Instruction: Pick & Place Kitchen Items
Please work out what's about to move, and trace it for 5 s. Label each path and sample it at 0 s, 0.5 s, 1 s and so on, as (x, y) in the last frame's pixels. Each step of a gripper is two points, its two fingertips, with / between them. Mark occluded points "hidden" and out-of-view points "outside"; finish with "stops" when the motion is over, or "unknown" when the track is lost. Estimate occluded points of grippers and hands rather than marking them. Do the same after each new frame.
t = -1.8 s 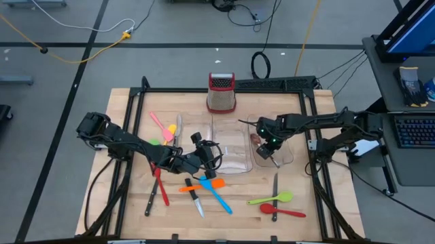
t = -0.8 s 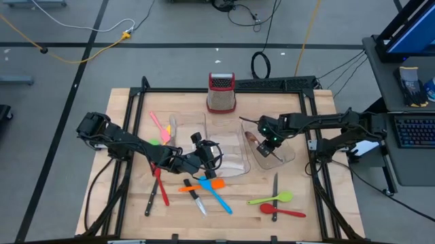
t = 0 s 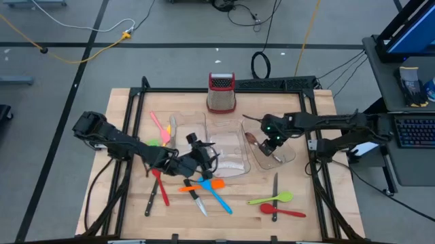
clear plastic container: (268, 142) (268, 142) (268, 142) (264, 142) (260, 141) stops
robot's left gripper: (215, 143)/(220, 153) (184, 139)/(190, 148) (166, 135)/(172, 144) (159, 135)/(164, 144) (160, 139)/(164, 148) stops
robot's right gripper: (265, 149)/(267, 147) (285, 140)/(285, 140) (298, 146)/(298, 146) (286, 151)/(286, 151) (279, 157)/(279, 157) (293, 167)/(293, 167) (291, 193)/(291, 193) (288, 204)/(288, 204) (287, 210)/(287, 210) (289, 213)/(290, 211) (286, 219)/(287, 211)

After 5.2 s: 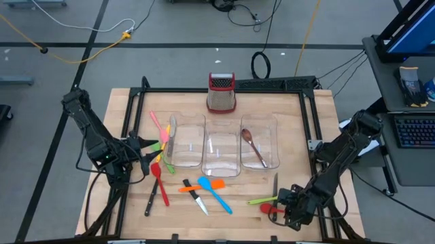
black-handled knife: (275, 197) (275, 193) (275, 189) (275, 188) (275, 188) (275, 188) (275, 189) stops
robot's right gripper: (285, 218)/(287, 211) (283, 219)/(283, 213) (285, 220)/(286, 214) (286, 218)/(287, 213) (289, 213)/(289, 210) (285, 207)/(286, 203) (282, 206)/(283, 203) (283, 208)/(284, 205) stops

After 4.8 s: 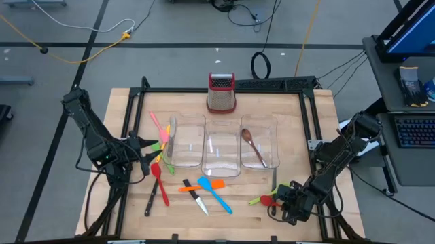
robot's right gripper: (283, 210)/(284, 207) (283, 211)/(284, 208) (284, 212)/(285, 209) (284, 212)/(285, 209) (284, 212)/(285, 208) (283, 215)/(285, 208) (283, 209)/(285, 204) (285, 208)/(286, 207) (277, 205)/(277, 204) (274, 206)/(273, 205) (277, 210)/(276, 209)

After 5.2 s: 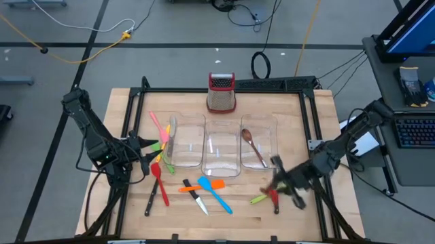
red silicone spoon: (273, 192) (259, 145) (261, 127) (258, 135) (258, 143) (257, 145) stops
robot's right gripper: (264, 194)/(263, 193) (255, 148)/(256, 147) (260, 128)/(260, 127) (257, 138)/(258, 138) (258, 145)/(259, 144) (257, 145)/(259, 144) (254, 143)/(254, 143) (260, 176)/(260, 176) (265, 203)/(265, 203) (270, 203)/(270, 202) (272, 203)/(270, 197)

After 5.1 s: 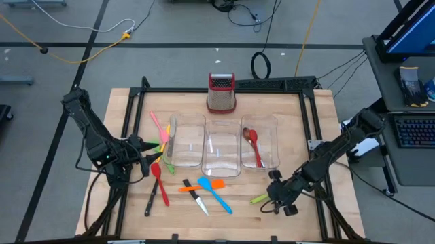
lime green spoon: (272, 192) (272, 193) (271, 193) (270, 194) (268, 194) (264, 181) (259, 164) (257, 156) (259, 152) (261, 148) (260, 147)
robot's right gripper: (272, 204)/(270, 197) (270, 201)/(268, 194) (269, 197)/(268, 191) (267, 196)/(266, 195) (262, 204)/(262, 202) (263, 180)/(262, 179) (256, 161)/(255, 160) (255, 154)/(254, 153) (257, 149)/(257, 148) stops

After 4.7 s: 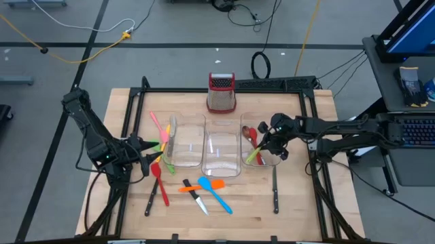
robot's left gripper: (160, 144)/(164, 152) (160, 144)/(164, 152) (160, 144)/(164, 152) (160, 144)/(164, 152) (160, 144)/(164, 152) (160, 143)/(164, 152) (160, 140)/(165, 148) (160, 136)/(165, 144) (160, 135)/(166, 143) (161, 136)/(166, 144) (161, 140)/(166, 148)
robot's right gripper: (258, 149)/(257, 148) (256, 150)/(255, 149) (256, 151)/(255, 149) (255, 147)/(254, 145) (254, 147)/(253, 145) (253, 146)/(252, 144) (253, 145)/(252, 143) (254, 146)/(252, 140) (253, 147)/(250, 141) (256, 160)/(255, 158) (258, 168)/(258, 168)

